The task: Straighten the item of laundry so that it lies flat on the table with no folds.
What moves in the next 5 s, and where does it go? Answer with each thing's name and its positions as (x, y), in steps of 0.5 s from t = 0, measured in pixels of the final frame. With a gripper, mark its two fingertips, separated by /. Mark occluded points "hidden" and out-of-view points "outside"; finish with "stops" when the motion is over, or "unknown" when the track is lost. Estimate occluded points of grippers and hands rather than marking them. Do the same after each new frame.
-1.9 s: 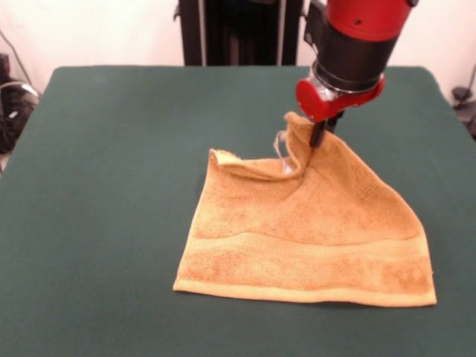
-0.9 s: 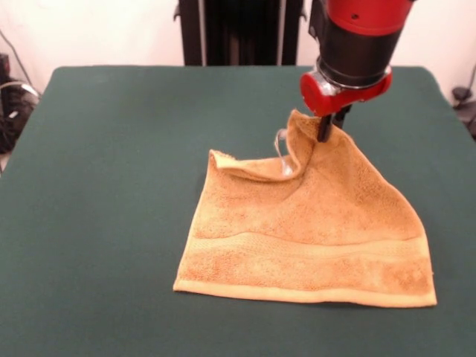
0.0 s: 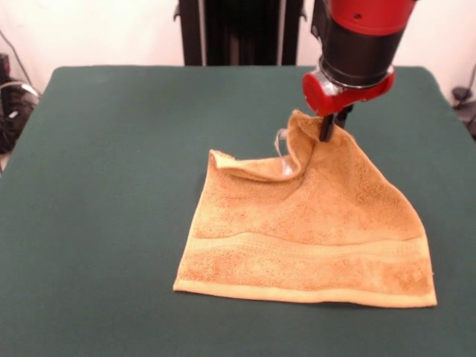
gripper: (335, 138)/(335, 138) (343, 135)/(343, 135) (346, 134)/(346, 134) (348, 134)/(348, 134) (351, 133)/(351, 133) (357, 133)/(357, 133) (369, 131)/(369, 131) (371, 131)/(371, 131) stops

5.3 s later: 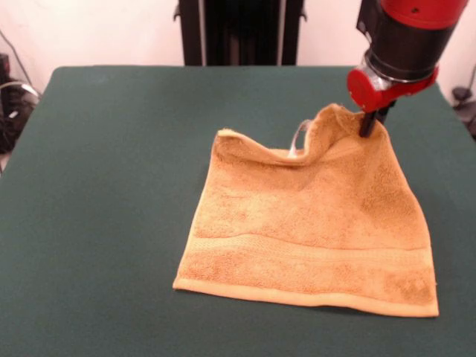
orange towel: (316, 221) (316, 226) (316, 230) (315, 228) (316, 224) (316, 224) (317, 228) stops
gripper: (374, 133)/(374, 133) (379, 145)/(379, 145) (374, 152)/(374, 152) (364, 148)/(364, 148) (367, 129)/(367, 129) (373, 130)/(373, 130) (379, 146)/(379, 146) (392, 164)/(392, 164) (395, 159)/(395, 159) (388, 159)/(378, 161) (391, 157)/(364, 163)

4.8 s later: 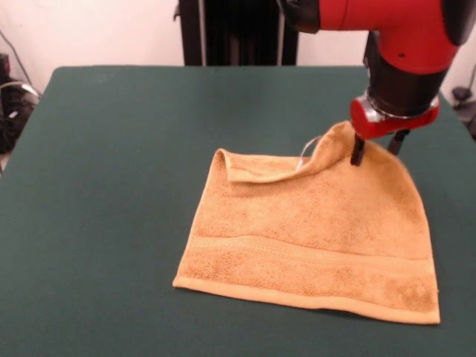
gripper: (392, 157)/(365, 163) (387, 157)/(360, 162) (401, 155)/(373, 160) (444, 123)/(411, 128) outside/(462, 82) (453, 106)/(418, 110) (376, 127)/(343, 128) (334, 134)/(300, 134) (316, 131)/(281, 130) (287, 137)/(253, 135) (285, 146)/(249, 143)

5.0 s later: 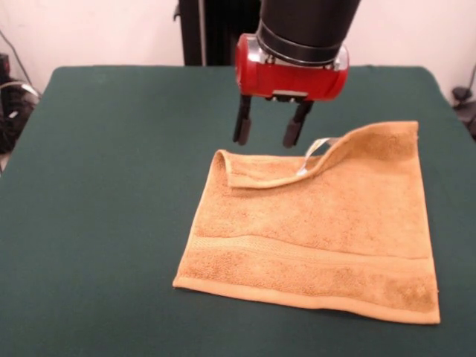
gripper: (285, 146)/(249, 143) (299, 168)/(261, 166) (306, 195)/(264, 194) (321, 193)/(280, 193) (332, 193)/(293, 193) (333, 194)/(293, 194) (330, 202)/(292, 203) (326, 212)/(291, 213) (331, 205)/(297, 206) (340, 201)/(306, 203) (342, 200)/(309, 202)

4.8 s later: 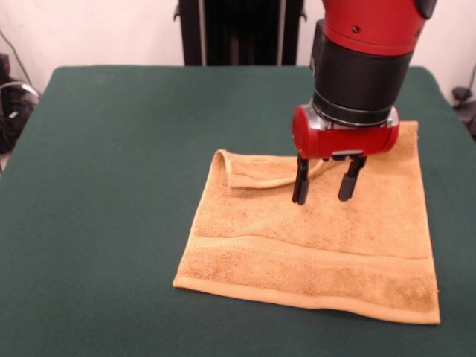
gripper: (342, 201)/(309, 203) (342, 195)/(309, 197) (344, 186)/(310, 188) (349, 191)/(315, 193) (350, 197)/(318, 199) (345, 184)/(314, 186) (341, 154)/(310, 155) (335, 138)/(303, 138) (333, 152)/(301, 152) (327, 191)/(296, 192) (315, 210)/(288, 212)

